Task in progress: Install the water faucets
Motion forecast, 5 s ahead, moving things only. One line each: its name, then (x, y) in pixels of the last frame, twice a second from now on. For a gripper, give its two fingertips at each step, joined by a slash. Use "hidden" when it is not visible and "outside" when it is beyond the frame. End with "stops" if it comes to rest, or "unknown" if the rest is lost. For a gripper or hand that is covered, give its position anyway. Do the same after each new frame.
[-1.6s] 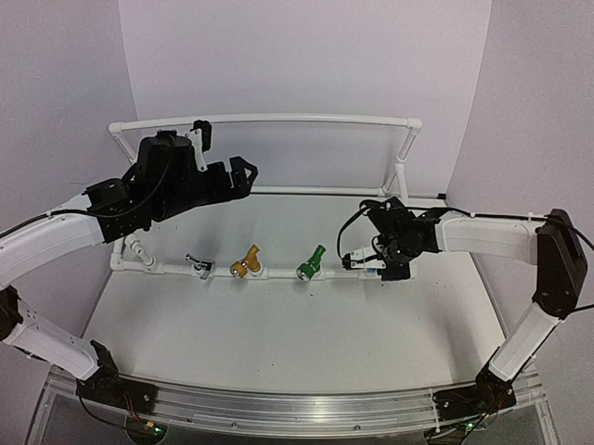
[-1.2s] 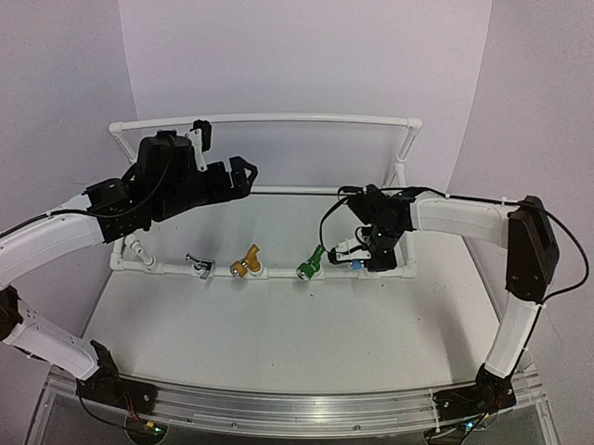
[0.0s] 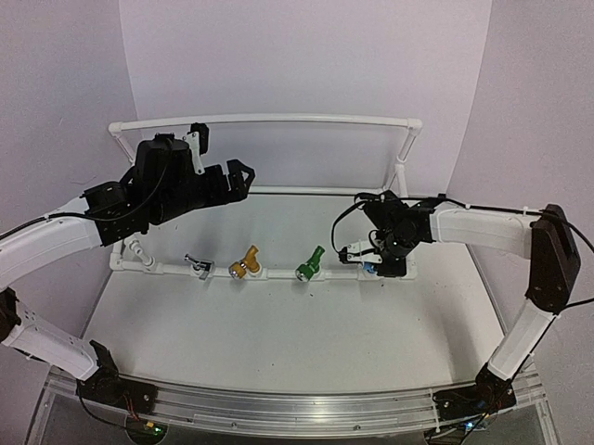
blue faucet: (371, 265) (359, 250) (370, 263) (371, 263) (372, 266) (370, 263) (371, 262) (376, 264) (379, 265) (369, 270) (369, 269)
left gripper: (253, 171)/(254, 175) (253, 171)/(254, 175) (252, 172)/(252, 176) (252, 171)/(252, 176) (251, 170)/(251, 175) (250, 169)/(251, 174) (250, 168)/(251, 172) (250, 168)/(251, 172) (251, 170)/(251, 174) (262, 184)/(262, 188) (242, 201)/(242, 207)
right gripper: (375, 270)/(373, 260) (363, 256)/(364, 246) (375, 268)/(375, 258) (376, 267)/(376, 257) (377, 270)/(375, 260) (376, 267)/(373, 257) (377, 266)/(373, 256) (382, 267)/(377, 258) (385, 268)/(379, 259) (378, 273)/(370, 263) (377, 272)/(370, 262)

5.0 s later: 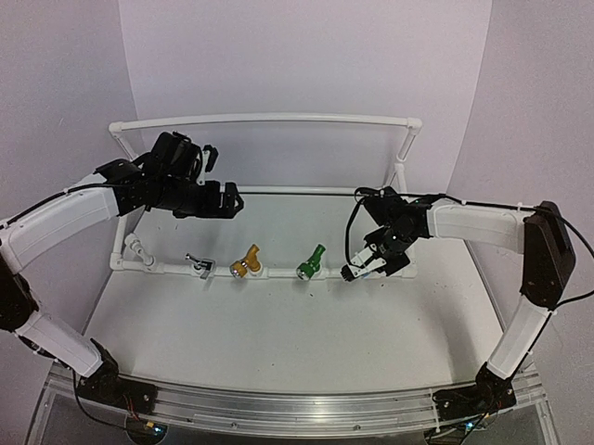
blue faucet: (369, 269) (369, 269) (369, 268) (371, 268) (373, 267) (379, 265) stops
left gripper: (242, 201)/(242, 207) (182, 213)/(152, 222) (178, 245)/(158, 248) (184, 261)/(169, 261) (194, 267)/(182, 267) (193, 249)/(182, 249) (188, 167)/(185, 171) (179, 103)/(184, 109) (160, 109)/(166, 118) (155, 110)/(160, 122) (157, 113)/(160, 125)
right gripper: (377, 272)/(370, 262) (376, 271)/(370, 261) (376, 271)/(370, 261) (377, 270)/(371, 261) (380, 268)/(375, 259) (386, 267)/(381, 258) stops

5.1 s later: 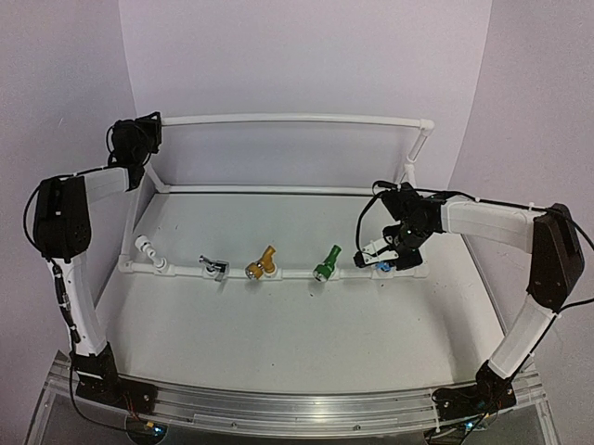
blue faucet: (383, 264) (389, 267) (395, 269) (396, 270) (397, 270) (397, 269) (397, 269) (397, 268) (397, 267) (401, 267) (408, 267)
white pipe frame with mounted faucets: (276, 197) (269, 205) (262, 213) (260, 217) (260, 219) (260, 218) (259, 219) (259, 219) (259, 219) (257, 224) (252, 235)
left gripper: (158, 113)/(161, 125) (143, 120)/(146, 133) (127, 129)/(130, 143) (122, 136)/(123, 149) (120, 140)/(119, 153) (124, 143)/(123, 156) (137, 157)/(137, 166) (176, 187)/(175, 192) (193, 267)/(189, 270) (209, 312)/(204, 314) (235, 319)/(230, 321)
right gripper: (390, 266)/(385, 257) (396, 268)/(391, 259) (401, 271)/(397, 262) (403, 272)/(398, 262) (404, 272)/(399, 262) (404, 271)/(399, 262) (404, 271)/(399, 261) (404, 271)/(400, 261) (403, 271)/(401, 261) (407, 272)/(405, 262) (413, 272)/(412, 262)

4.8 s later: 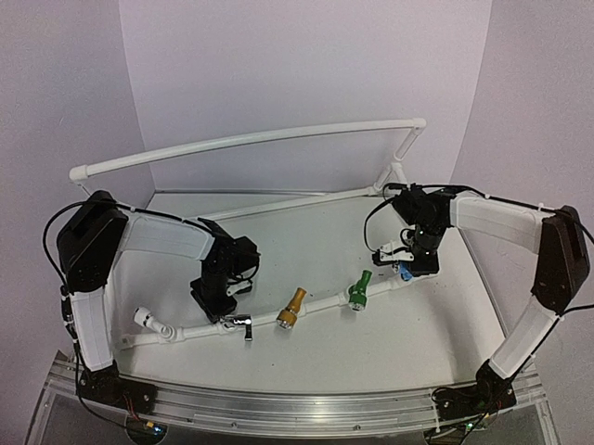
blue faucet: (406, 269) (410, 266) (411, 272) (413, 270) (418, 271) (419, 269) (421, 269) (427, 273) (425, 277) stops
white pipe frame with mounted faucets: (255, 231) (250, 238) (251, 242) stops
left gripper: (218, 322)/(213, 324) (254, 315)/(249, 317) (273, 289)/(269, 290) (271, 279)/(267, 281) stops
right gripper: (411, 273)/(409, 263) (416, 271)/(415, 261) (417, 277)/(415, 266) (414, 275)/(413, 265) (407, 269)/(404, 265) (407, 259)/(404, 256) (421, 258)/(416, 255) (438, 267)/(435, 264) (441, 289)/(440, 283) (439, 268)/(438, 263) (446, 282)/(446, 276)

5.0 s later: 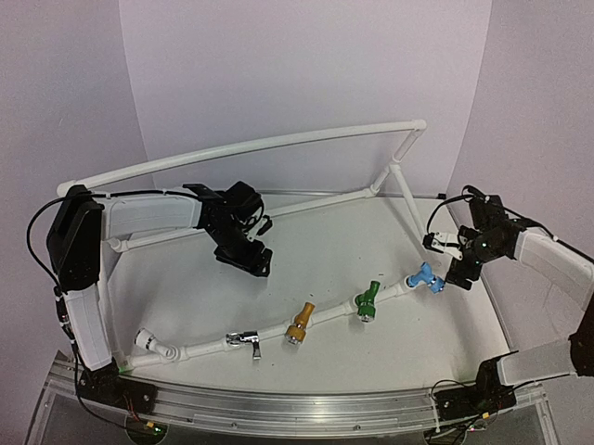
right gripper: (446, 283)/(446, 277) (445, 289)/(448, 264) (445, 296)/(448, 253) (451, 308)/(443, 261) (452, 306)/(445, 267) (453, 304)/(447, 274) (448, 305)/(441, 280) (437, 306)/(432, 281) (427, 294)/(422, 273) (417, 272)/(409, 259) (428, 274)/(423, 267)

